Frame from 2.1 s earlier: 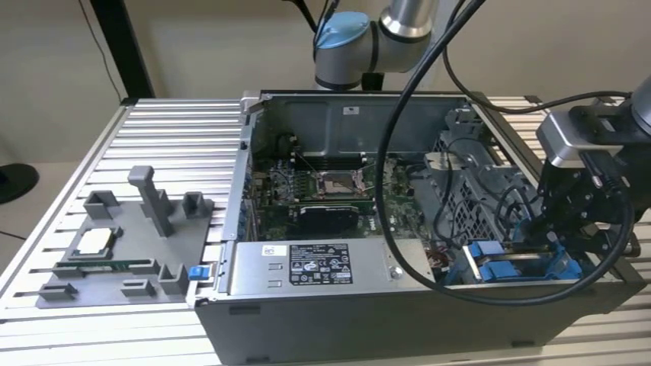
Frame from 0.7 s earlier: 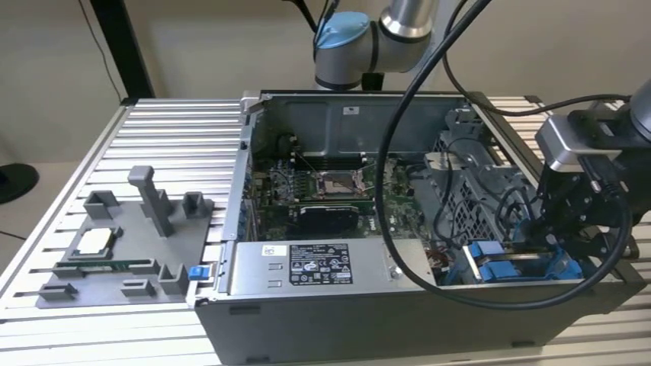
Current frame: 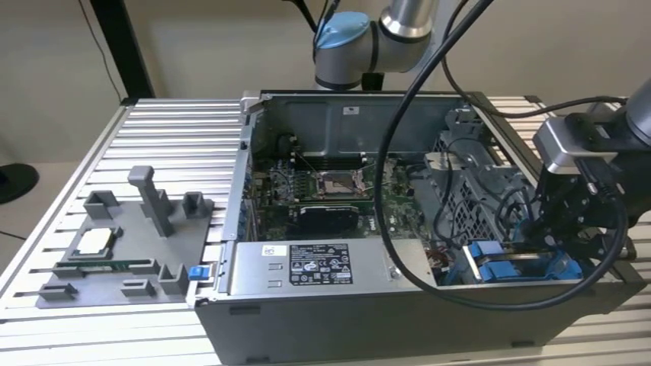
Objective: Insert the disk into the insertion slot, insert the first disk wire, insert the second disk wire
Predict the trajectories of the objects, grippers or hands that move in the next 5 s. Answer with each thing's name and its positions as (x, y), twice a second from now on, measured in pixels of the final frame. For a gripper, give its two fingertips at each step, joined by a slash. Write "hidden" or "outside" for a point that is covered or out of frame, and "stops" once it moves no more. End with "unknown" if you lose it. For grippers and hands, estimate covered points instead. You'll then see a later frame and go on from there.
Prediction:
blue data cable: (519, 220) (519, 220) (521, 221) (522, 222) (525, 222) (529, 223) (532, 224) stops
gripper: (536, 238)/(536, 238) (533, 242)/(533, 242) (526, 207)/(554, 271) (526, 206)/(554, 271) (527, 204)/(556, 269) (533, 195)/(563, 261) (539, 185)/(571, 252) (544, 177)/(578, 244) stops

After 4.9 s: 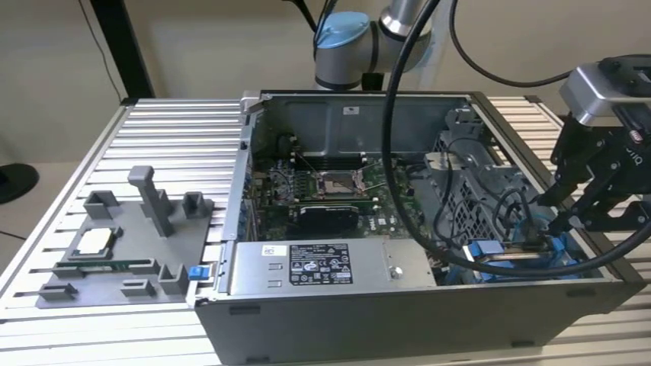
gripper: (545, 175)/(580, 242) (548, 175)/(582, 242) (553, 175)/(589, 241) (563, 174)/(600, 241) (572, 173)/(610, 240) (577, 173)/(615, 239) (577, 173)/(615, 239) (577, 173)/(615, 239) (577, 173)/(615, 239) (573, 174)/(610, 239) (571, 176)/(607, 241)

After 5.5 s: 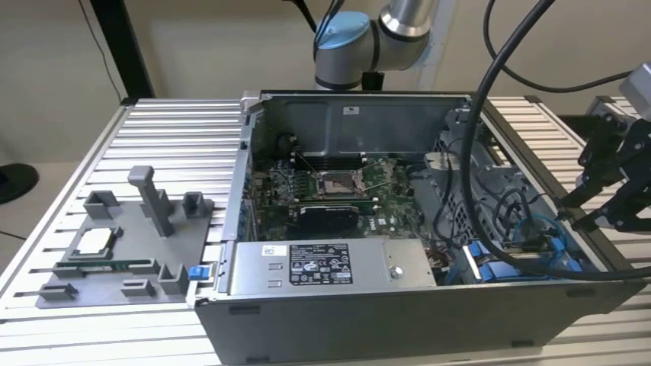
gripper: (568, 176)/(603, 242) (565, 177)/(599, 243) (564, 177)/(597, 243) (563, 176)/(596, 242) (563, 174)/(595, 240) (563, 173)/(593, 238) (563, 172)/(592, 238) (563, 173)/(591, 238) (569, 206)/(569, 206) (570, 196)/(570, 196) (552, 195)/(552, 195)

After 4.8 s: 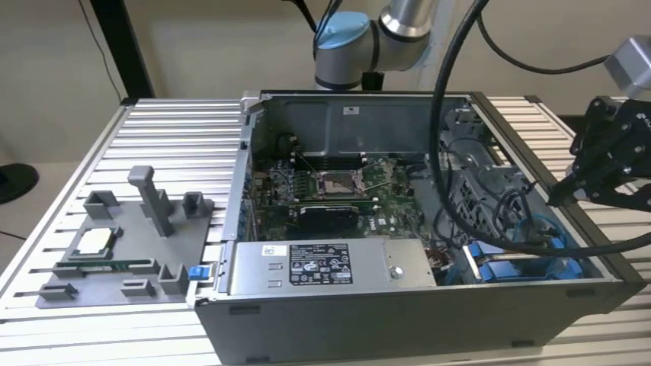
black power cable: (515, 203) (509, 201) (503, 200) (500, 203) (498, 205) (498, 207) (498, 208) (498, 210) stops
gripper: (560, 195)/(560, 195) (540, 194)/(540, 194) (522, 196)/(522, 196) (514, 199)/(514, 199) (514, 202)/(514, 202) (515, 205)/(515, 205) (514, 207)/(514, 207) (512, 210)/(512, 210) (516, 212)/(516, 212) (520, 216)/(520, 216) (520, 218)/(520, 218)

